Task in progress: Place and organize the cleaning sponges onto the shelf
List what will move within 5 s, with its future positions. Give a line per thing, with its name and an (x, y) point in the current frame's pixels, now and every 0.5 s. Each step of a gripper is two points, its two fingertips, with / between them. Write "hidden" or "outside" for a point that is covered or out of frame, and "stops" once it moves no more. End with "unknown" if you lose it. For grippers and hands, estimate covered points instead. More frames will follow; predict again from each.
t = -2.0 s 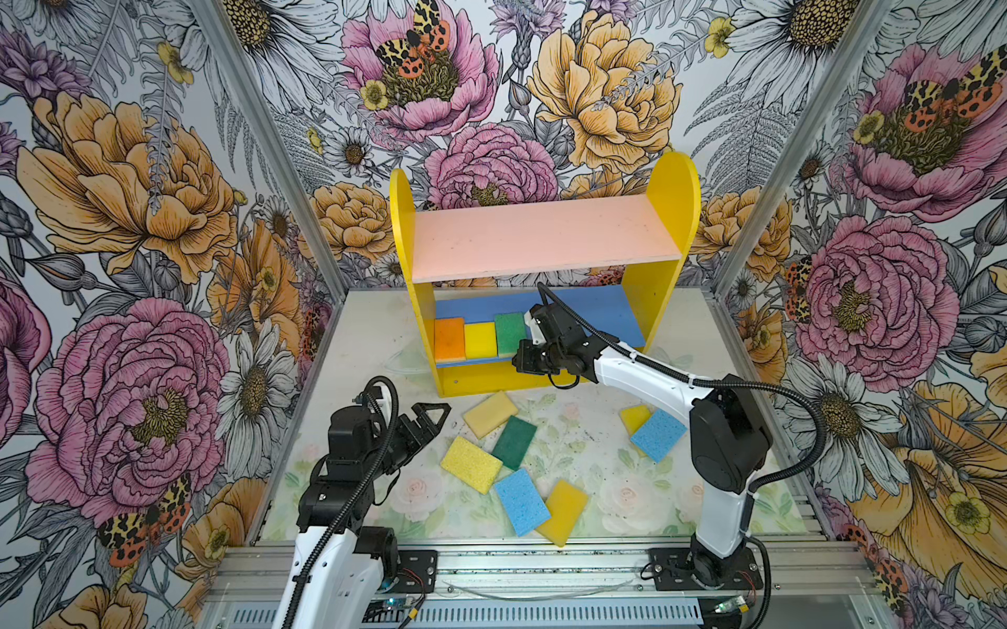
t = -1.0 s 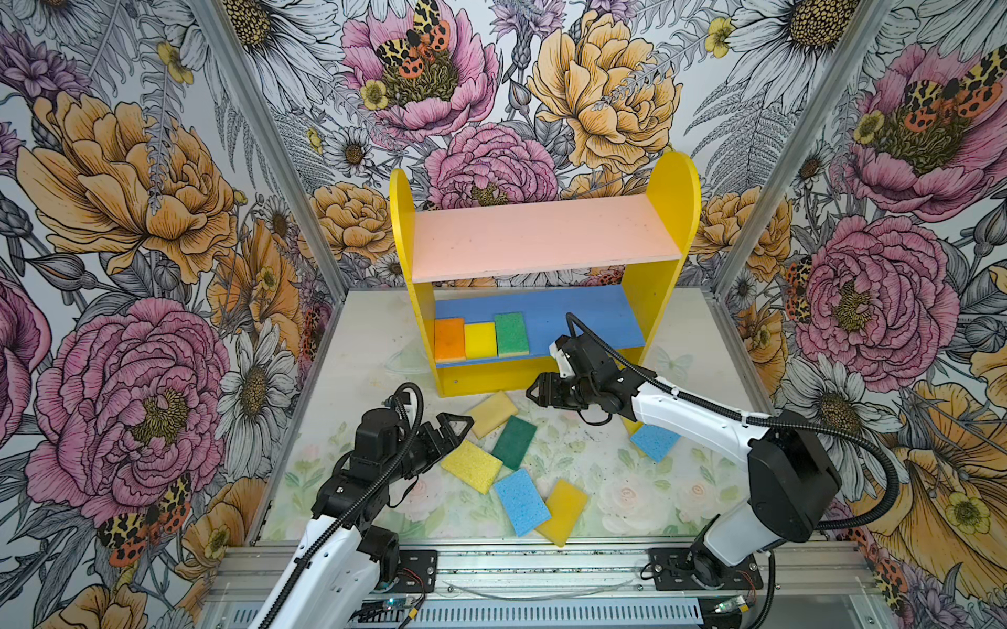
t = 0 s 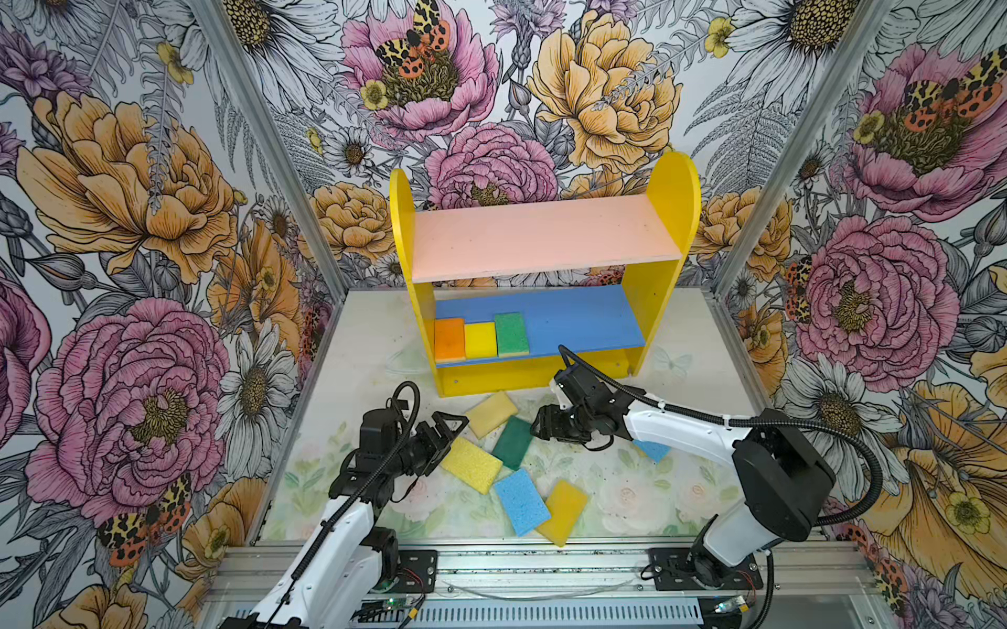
dark green sponge: (513, 442) (513, 442) (512, 441) (518, 434) (535, 420) (530, 420) (514, 425) (499, 430) (488, 424) (478, 416) (469, 411)
robot's left gripper: (450, 446)/(467, 420) (450, 445)/(467, 420) (450, 446)/(467, 420) (451, 444)/(468, 420) (457, 439)/(475, 418) (466, 438)/(484, 421) (470, 435)/(488, 419) (487, 430)/(498, 421) (492, 417)/(494, 416) (474, 406)/(475, 405) (463, 403)/(464, 401)
robot's right gripper: (531, 431)/(553, 435) (518, 440)/(537, 443) (522, 438)/(532, 441) (531, 429)/(531, 429) (551, 413)/(552, 413) (545, 411)/(546, 411) (528, 412)/(528, 412) (508, 414)/(509, 414) (501, 415)/(511, 413) (500, 410)/(516, 407) (490, 415)/(506, 412)

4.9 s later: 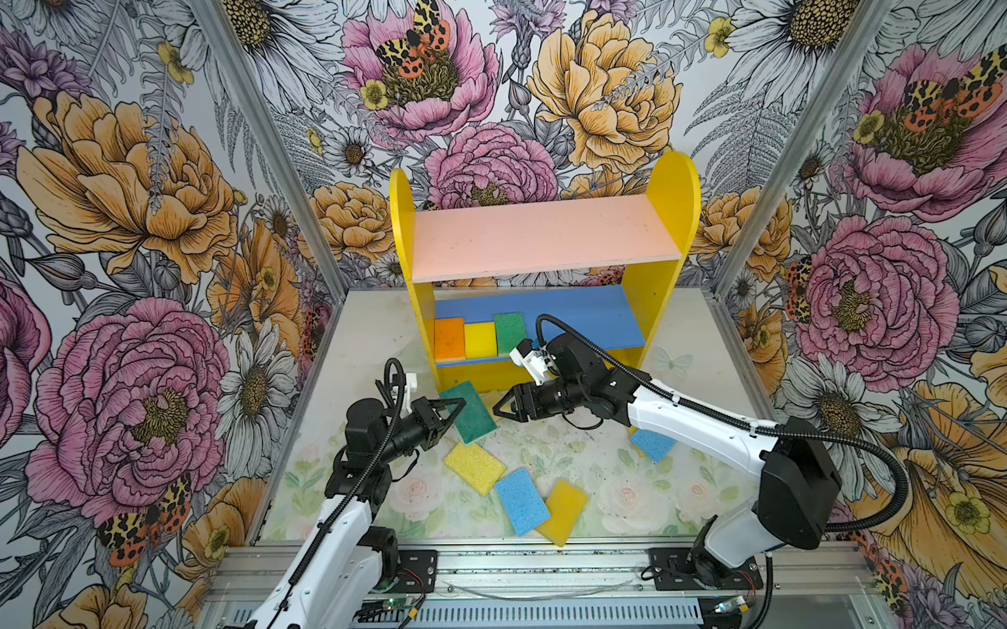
dark green sponge: (469, 412) (467, 409) (467, 407) (505, 371) (534, 341) (544, 327) stops
robot's left gripper: (464, 404)/(464, 402) (464, 401)/(464, 400) (463, 399)/(464, 397) (458, 411)/(465, 390) (439, 411)/(451, 391) (435, 414)/(448, 394) (433, 415)/(446, 394) (433, 415)/(445, 393) (426, 414)/(441, 392) (428, 420)/(444, 396) (441, 429)/(460, 406)
robot's right gripper: (494, 412)/(511, 409) (486, 421)/(497, 418) (487, 416)/(488, 416) (507, 400)/(508, 400) (562, 345)/(562, 345) (563, 339)/(564, 339) (555, 338)/(556, 338) (551, 337)/(563, 339) (560, 344)/(575, 347) (559, 363)/(575, 366) (565, 390)/(582, 391)

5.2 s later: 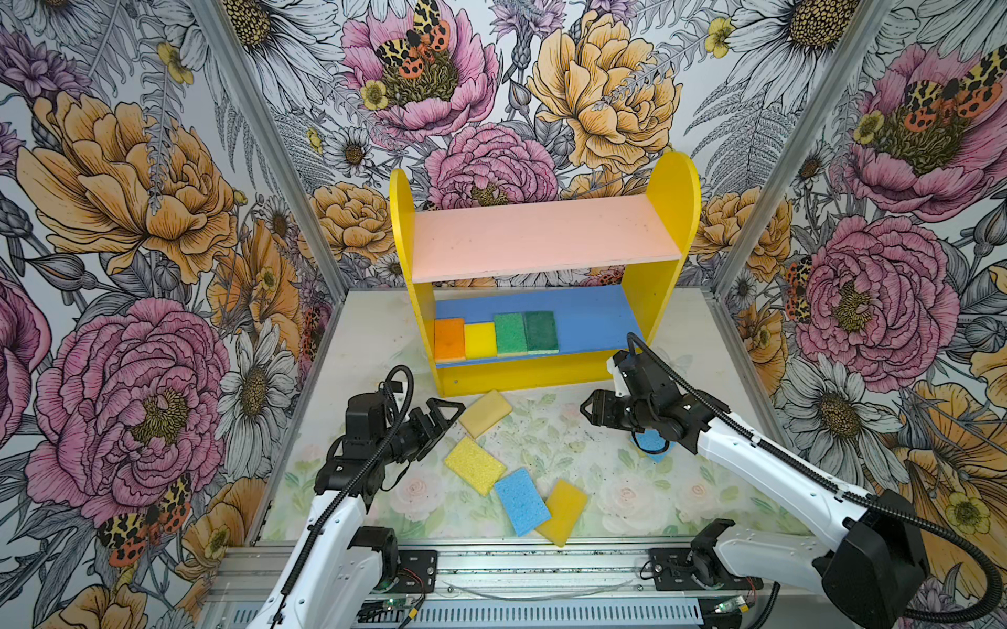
blue sponge: (659, 434) (659, 434) (659, 434) (656, 432) (642, 436) (625, 440) (572, 449) (562, 454) (555, 458) (553, 458) (543, 455)
robot's right gripper: (582, 408)/(603, 412) (637, 424)/(676, 447) (643, 423)/(681, 448) (643, 421)/(671, 441) (644, 424)/(663, 438) (617, 434)/(634, 444) (553, 449)/(571, 451) (545, 452)/(574, 453) (537, 450)/(570, 450) (555, 456)/(571, 457) (560, 458)/(561, 458)

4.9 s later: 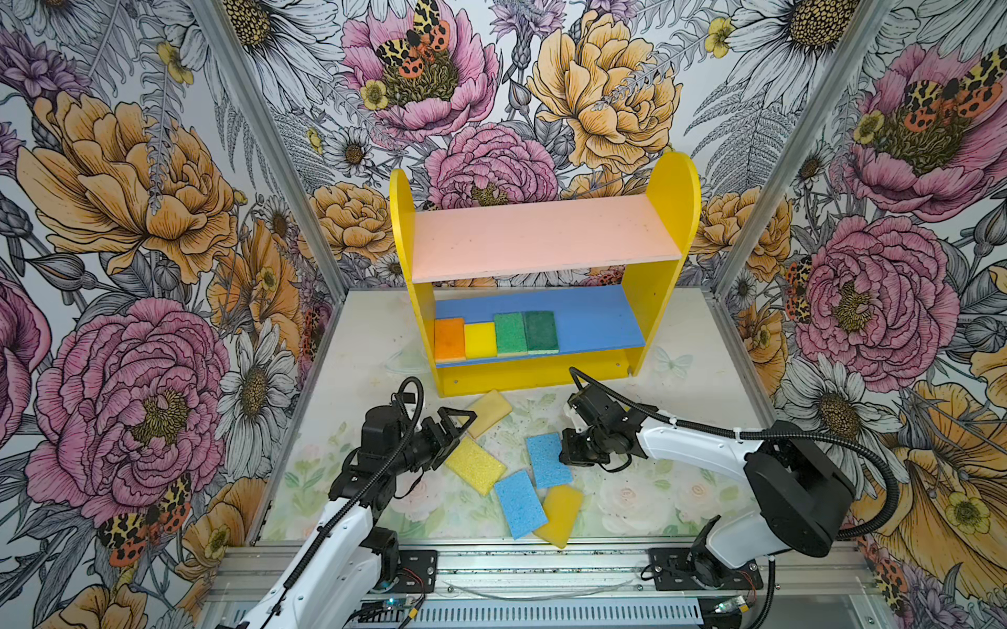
blue sponge: (548, 459) (527, 440) (509, 428) (501, 420) (489, 418) (472, 421) (471, 419) (469, 416) (470, 415) (474, 413) (497, 394)
robot's left gripper: (459, 439)/(475, 415) (458, 436)/(474, 414) (461, 431)/(473, 410) (457, 419)/(466, 400) (463, 417)/(469, 401) (470, 408)/(470, 407) (467, 403)/(468, 403) (467, 403)/(467, 402) (463, 404)/(466, 399) (453, 410)/(461, 393) (447, 409)/(457, 393)
robot's right gripper: (560, 459)/(561, 459) (543, 433)/(543, 433) (524, 425)/(524, 425) (514, 415)/(514, 415) (500, 411)/(500, 411) (485, 416)/(489, 415) (485, 428)/(499, 425) (489, 428)/(494, 427) (491, 427)/(491, 426) (494, 422)/(494, 422) (512, 409)/(512, 409)

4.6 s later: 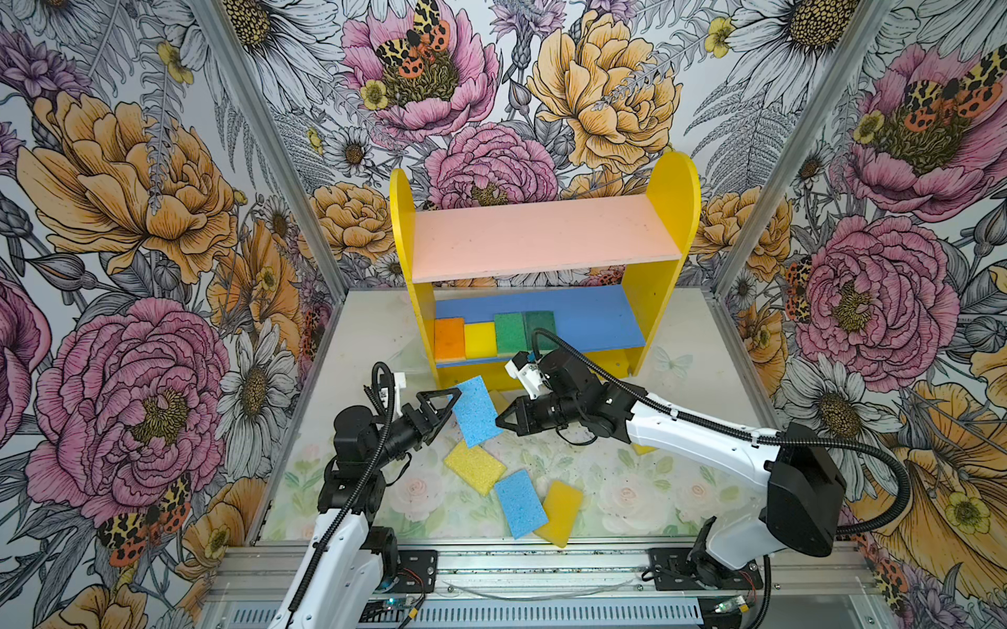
blue sponge: (475, 412) (502, 389) (532, 368) (573, 353) (597, 336) (589, 332) (580, 328) stops
robot's left gripper: (451, 410)/(459, 392) (446, 409)/(457, 393) (443, 411)/(457, 396) (441, 412)/(455, 396) (439, 413)/(454, 397) (428, 413)/(446, 395) stops
robot's right gripper: (497, 421)/(498, 421) (516, 406)/(516, 406) (548, 387)/(549, 387) (593, 370)/(594, 371) (613, 353)/(614, 353) (600, 346)/(601, 346) (597, 340)/(598, 340) (588, 339)/(590, 339) (581, 336)/(599, 338) (576, 349)/(592, 351) (567, 362)/(577, 364)

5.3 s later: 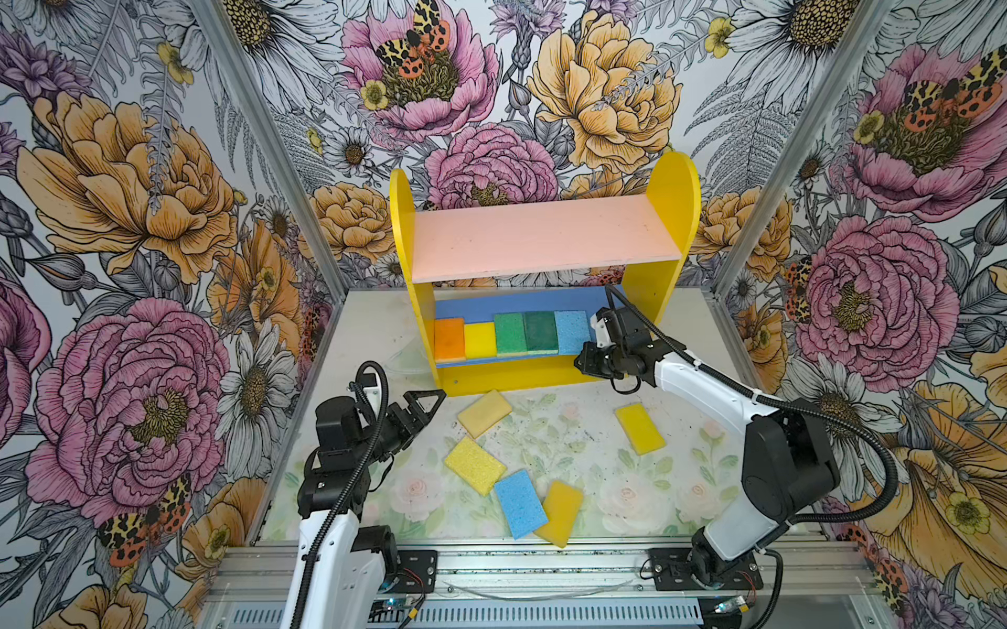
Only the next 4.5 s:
robot's left gripper: (427, 414)/(443, 393) (426, 414)/(443, 393) (430, 419)/(448, 397) (448, 442)/(468, 419) (445, 440)/(464, 417) (436, 440)/(453, 415) (433, 443)/(452, 417) stops
robot's right gripper: (574, 363)/(581, 364) (575, 359)/(581, 360) (575, 373)/(588, 376) (526, 424)/(547, 426) (510, 432)/(529, 444) (492, 425)/(509, 439) (480, 417)/(497, 432) (479, 417)/(494, 429) (481, 417)/(492, 426) (482, 417)/(489, 423)

